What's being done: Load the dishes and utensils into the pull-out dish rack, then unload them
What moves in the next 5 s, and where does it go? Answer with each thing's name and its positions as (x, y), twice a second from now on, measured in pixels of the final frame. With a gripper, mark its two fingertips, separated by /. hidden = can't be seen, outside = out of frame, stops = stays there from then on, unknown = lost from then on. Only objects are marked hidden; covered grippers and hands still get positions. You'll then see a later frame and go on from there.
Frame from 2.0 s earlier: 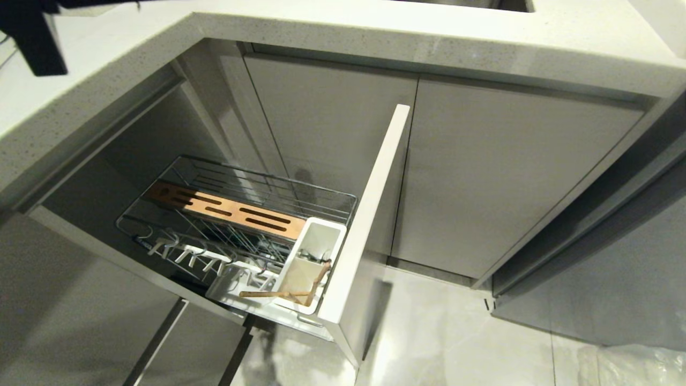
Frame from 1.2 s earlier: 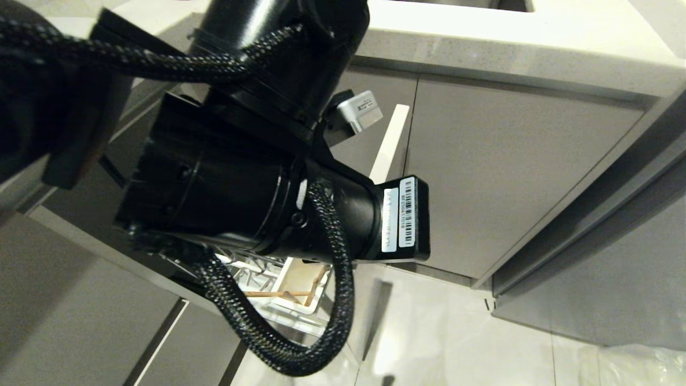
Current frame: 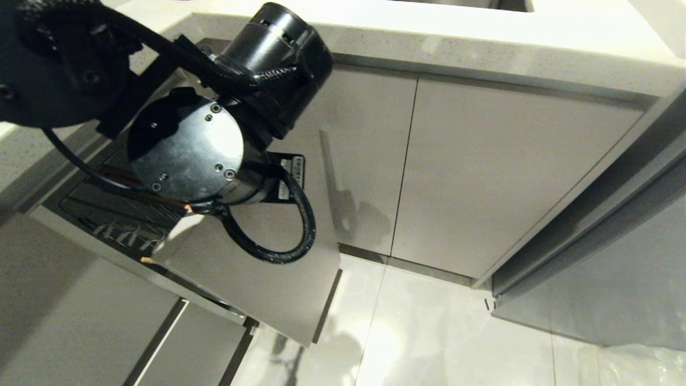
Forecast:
gray pull-out dish rack drawer: (209, 220) (178, 210) (163, 202) (163, 202) (163, 202) (163, 202) (163, 202) (164, 202) (187, 216) (210, 229) (224, 246)
robot's left gripper: (262, 186)/(263, 186) (201, 160)/(202, 160) (208, 149)/(209, 149) outside outside outside outside stops

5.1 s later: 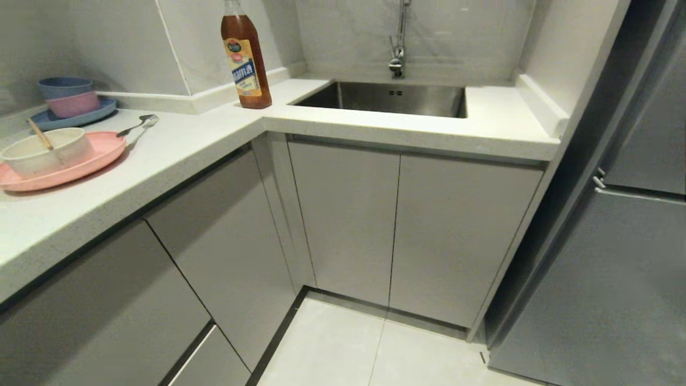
gray pull-out dish rack drawer: (227, 251) (237, 258) stops

